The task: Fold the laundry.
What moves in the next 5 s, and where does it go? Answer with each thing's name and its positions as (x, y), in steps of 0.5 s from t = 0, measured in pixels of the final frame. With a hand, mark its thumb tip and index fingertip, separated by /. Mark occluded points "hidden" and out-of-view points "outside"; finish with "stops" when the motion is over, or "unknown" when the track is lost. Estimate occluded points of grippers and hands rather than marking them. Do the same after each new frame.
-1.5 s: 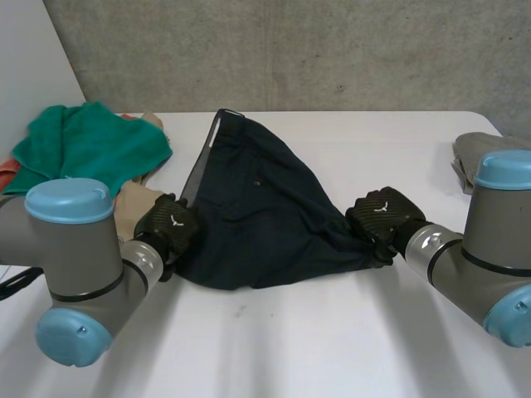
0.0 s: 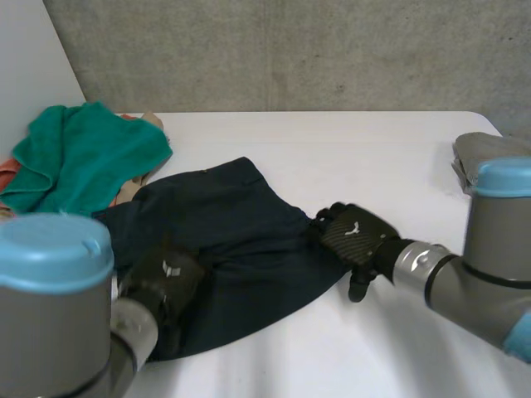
dark navy shorts: (216, 256) (219, 237) (229, 243) (232, 247) (231, 238) (257, 245) (290, 258) (296, 207) (295, 140) (295, 73) (307, 225)
left robot hand: (173, 347)/(207, 289) (177, 289)/(193, 260) (160, 159)/(176, 131) (168, 293)/(197, 251) (187, 291)/(202, 273) (195, 271)/(209, 244) (201, 261)/(219, 213) (197, 200)/(213, 160) (189, 127)/(203, 100) (182, 53)/(192, 41) (211, 277)/(223, 268)
right robot hand: (355, 298)/(312, 243) (354, 253)/(334, 229) (395, 148)/(386, 142) (374, 254)/(344, 219) (354, 257)/(338, 240) (365, 237)/(346, 215) (382, 220)/(354, 186) (395, 178)/(370, 149) (407, 130)/(388, 110) (419, 81)/(407, 70) (408, 270)/(396, 260)

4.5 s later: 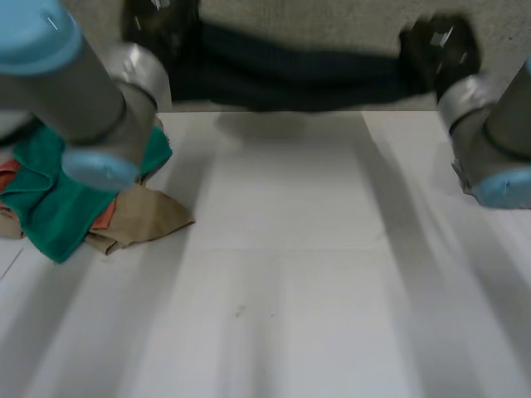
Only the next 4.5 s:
dark navy shorts: (295, 73) (307, 225) (308, 248) (309, 272) (309, 272) (309, 272) (309, 271) (303, 271) stops
left robot hand: (182, 53)/(192, 41) (211, 277)/(223, 268) (222, 253)/(245, 232) (233, 230)/(267, 197) (227, 224)/(244, 207) (231, 230)/(265, 197) (214, 231)/(235, 213) (188, 248)/(208, 224) (182, 303)/(213, 262) (198, 360)/(230, 325)
right robot hand: (419, 81)/(407, 70) (408, 270)/(396, 260) (419, 293)/(397, 275) (430, 316)/(398, 291) (431, 318)/(398, 292) (430, 318)/(397, 291) (429, 318)/(396, 291) (425, 314)/(393, 286) (427, 309)/(394, 278) (434, 310)/(401, 279)

